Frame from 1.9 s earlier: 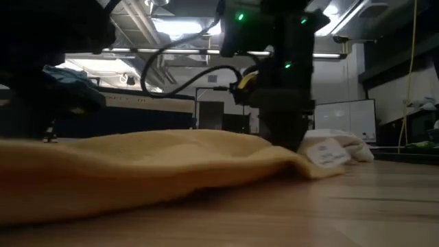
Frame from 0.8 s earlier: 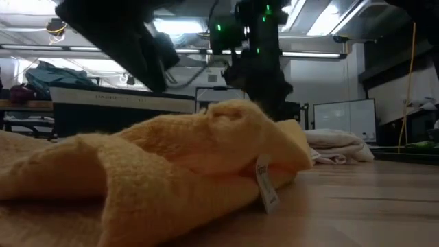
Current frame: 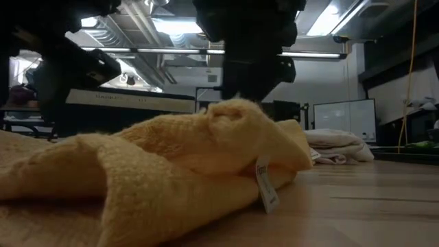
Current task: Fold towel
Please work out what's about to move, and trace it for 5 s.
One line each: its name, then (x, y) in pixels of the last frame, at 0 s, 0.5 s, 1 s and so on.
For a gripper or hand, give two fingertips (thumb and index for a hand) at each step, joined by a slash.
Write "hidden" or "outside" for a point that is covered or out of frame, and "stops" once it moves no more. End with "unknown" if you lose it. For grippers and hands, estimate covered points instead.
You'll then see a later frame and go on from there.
yellow towel: (137, 173) (124, 169) (122, 165) (120, 162) (116, 165) (123, 170) (165, 177) (165, 177) (165, 178) (167, 181) (176, 182)
robot's left gripper: (56, 122)/(12, 111) outside outside outside outside outside (75, 87)/outside (9, 50)/outside outside outside outside
robot's right gripper: (228, 99)/(243, 113) (213, 85)/(234, 110) (234, 66)/(251, 101) (242, 118)/(263, 121) (252, 162)/(271, 160) (242, 162)/(258, 159) (240, 143)/(251, 141) (238, 48)/(243, 69) (306, 48)/(262, 88) (332, 140)/(260, 140) (301, 200)/(234, 174)

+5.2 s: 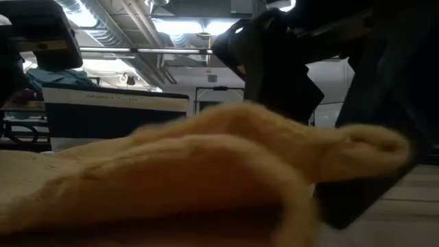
yellow towel: (185, 178) (210, 140) (185, 118) (154, 111) (150, 114) (149, 124) (139, 141) (134, 144) (134, 147) stops
robot's left gripper: outside outside outside outside outside (10, 75)/(10, 75) (74, 106)/(72, 106) (102, 102)/(91, 106) (85, 61)/(71, 54) outside outside
robot's right gripper: (293, 200)/(232, 175) (296, 217)/(288, 216) outside outside outside (236, 59)/(236, 59) (248, 117)/(249, 117) (242, 117)/(248, 118) (210, 4)/(220, 33) (193, 53)/(205, 79) (184, 51)/(196, 89)

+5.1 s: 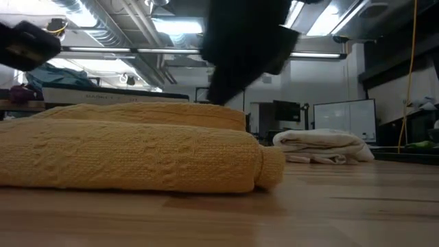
yellow towel: (134, 150) (134, 150) (136, 153) (137, 155) (137, 155) (147, 145) (170, 123) (194, 101) (163, 86) (179, 87) (164, 86)
robot's right gripper: (195, 58)/(205, 95) (204, 113)/(211, 135) (195, 127)/(202, 140) (198, 188)/(205, 185) (199, 189)/(206, 184) (213, 192)/(214, 191) (238, 86)/(238, 87) outside outside outside (287, 8)/(287, 8)

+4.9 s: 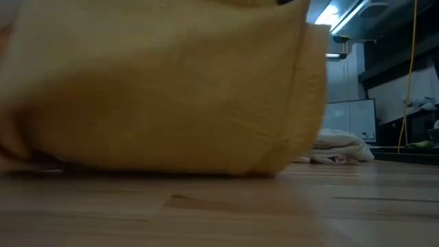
yellow towel: (158, 86) (189, 88) (216, 103) (201, 128) (187, 148) (177, 148) (171, 148) (171, 148) (183, 150) (201, 153) (219, 156)
robot's left gripper: outside outside outside outside (75, 116)/(73, 116) (122, 117)/(109, 122) (119, 111)/(112, 117) (117, 108)/(105, 108) (123, 99)/(105, 94) (106, 158)/(82, 155) (194, 162)/(189, 148)
robot's right gripper: (290, 3)/(290, 4) outside outside (305, 83)/(305, 83) (281, 123)/(280, 124) (253, 131)/(246, 127) (273, 121)/(265, 116) (289, 76)/(285, 82) (363, 45)/(335, 57) outside/(412, 29) (397, 17)/(370, 29)

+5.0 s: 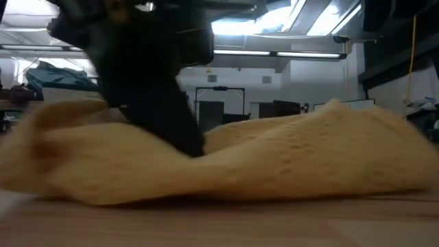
yellow towel: (219, 156) (221, 155) (221, 155) (221, 155) (221, 155) (221, 155) (221, 155) (239, 153) (257, 152) (262, 149) (259, 148)
robot's left gripper: (194, 162)/(189, 148) (235, 61)/(231, 38) (236, 75)/(235, 61) (238, 77)/(238, 64) (237, 78)/(237, 64) (235, 81)/(234, 69) (235, 81)/(234, 69) (177, 128)/(173, 120) (146, 178)/(138, 171) (166, 137)/(159, 119) (153, 123)/(155, 106)
robot's right gripper: (397, 17)/(370, 29) (396, 73)/(378, 70) outside outside outside (362, 29)/(367, 42) (333, 44)/(339, 67) (342, 96)/(356, 130) (304, 136)/(325, 158) (267, 119)/(285, 140) (299, 89)/(318, 122)

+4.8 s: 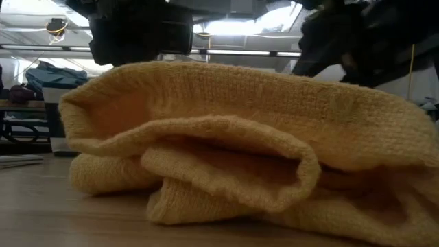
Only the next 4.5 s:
yellow towel: (259, 148) (259, 148) (259, 148) (261, 148) (264, 143) (286, 134) (293, 120) (294, 99) (286, 77) (291, 86)
human hand on the right: outside outside outside outside (69, 37)/(75, 44) outside outside outside (416, 89)/(420, 93) outside
robot's left gripper: (157, 119)/(154, 102) (158, 135)/(164, 121) (163, 148)/(172, 139) (176, 166)/(187, 156) (207, 174)/(220, 159) (249, 132)/(250, 131) (275, 104)/(275, 103) (294, 77)/(294, 77) (299, 49)/(299, 49) (297, 60)/(297, 60)
robot's right gripper: (279, 93)/(296, 120) (326, 113)/(348, 141) (330, 129)/(354, 154) (315, 153)/(341, 179) (282, 150)/(306, 178) (272, 144)/(274, 146) (270, 118)/(272, 121) (290, 89)/(291, 91) (288, 67)/(289, 67) (300, 68)/(301, 68)

